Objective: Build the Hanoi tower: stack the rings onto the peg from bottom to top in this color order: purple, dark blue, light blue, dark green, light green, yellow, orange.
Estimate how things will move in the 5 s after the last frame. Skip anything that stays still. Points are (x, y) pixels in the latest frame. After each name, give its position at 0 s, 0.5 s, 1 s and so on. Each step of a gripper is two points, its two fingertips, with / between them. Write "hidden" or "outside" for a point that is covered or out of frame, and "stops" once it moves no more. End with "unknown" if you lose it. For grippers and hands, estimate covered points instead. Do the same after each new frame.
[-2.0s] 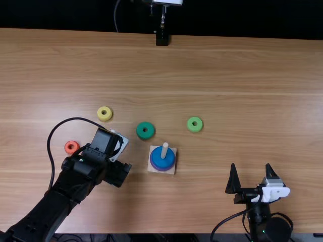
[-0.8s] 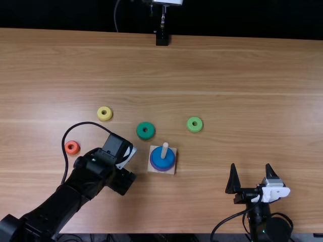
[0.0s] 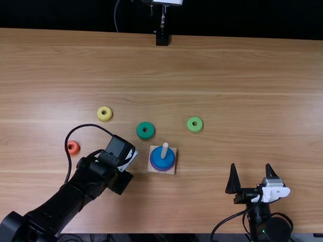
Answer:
robot's left gripper: (106, 171)/(123, 181) (106, 166)/(123, 177) (109, 142)/(129, 153) (130, 131)/(150, 144) (149, 137)/(169, 151) (154, 138)/(174, 152) (157, 136)/(176, 151) (155, 140)/(174, 154) (152, 140)/(174, 156) (153, 124)/(180, 142) (134, 96)/(165, 109)

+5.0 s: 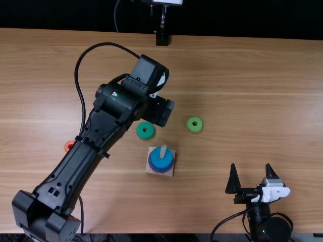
robot's left gripper: (134, 96)/(165, 109) (123, 113)/(151, 124) (128, 115)/(155, 126) (133, 121)/(159, 132) (131, 126)/(157, 137) (133, 126)/(155, 136) (135, 127)/(152, 134) (128, 122)/(147, 130) (134, 127)/(155, 135) (144, 134)/(166, 143) (149, 137)/(171, 146)

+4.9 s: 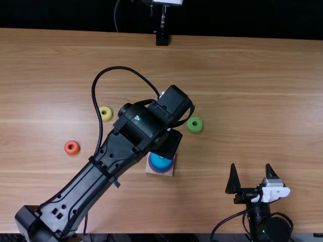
robot's left gripper: (149, 137)/(170, 146) (151, 139)/(172, 147) (154, 141)/(175, 150) (154, 141)/(175, 150) (152, 144)/(173, 153) (150, 143)/(176, 154) (150, 98)/(182, 106) (71, 103)/(106, 101) (52, 147)/(84, 145) (51, 159)/(82, 156) (48, 160)/(82, 161)

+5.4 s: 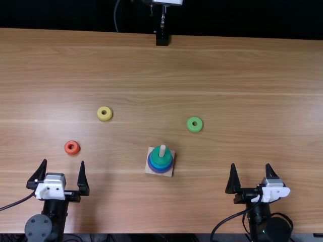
robot's right gripper: (233, 163)/(267, 163) (233, 163)/(267, 163) (233, 163)/(267, 163) (243, 160)/(280, 159) (239, 133)/(278, 129) (214, 90)/(249, 86) (181, 106)/(210, 98) (175, 118)/(201, 109) (177, 124)/(202, 115) (176, 126)/(202, 117) (179, 131)/(202, 122)

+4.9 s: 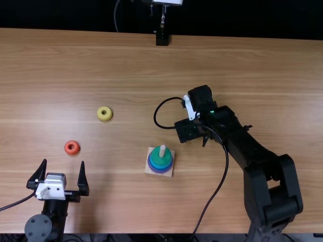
light green ring: hidden hidden hidden hidden hidden hidden (179, 133) (173, 136) (168, 139) stops
robot's right gripper: (179, 131)/(202, 122) (180, 130)/(200, 122) (183, 128)/(197, 123) (185, 133)/(200, 128) (193, 127)/(209, 121) (185, 133)/(202, 124) (169, 143)/(185, 132) (163, 150)/(179, 138) (160, 151)/(176, 139) stops

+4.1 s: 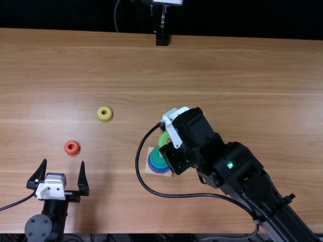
light green ring: (167, 140) (167, 140) (166, 140) (165, 140) (163, 142) (161, 144) (161, 146) (161, 154) stops
robot's right gripper: (160, 151)/(176, 139) (160, 150)/(176, 139) (159, 150)/(175, 139) (158, 151)/(174, 140) (157, 151)/(173, 140) (154, 154)/(170, 142) (154, 154)/(170, 142) (154, 153)/(173, 139) (142, 131)/(169, 114) (197, 78)/(231, 72) (244, 107)/(285, 105)

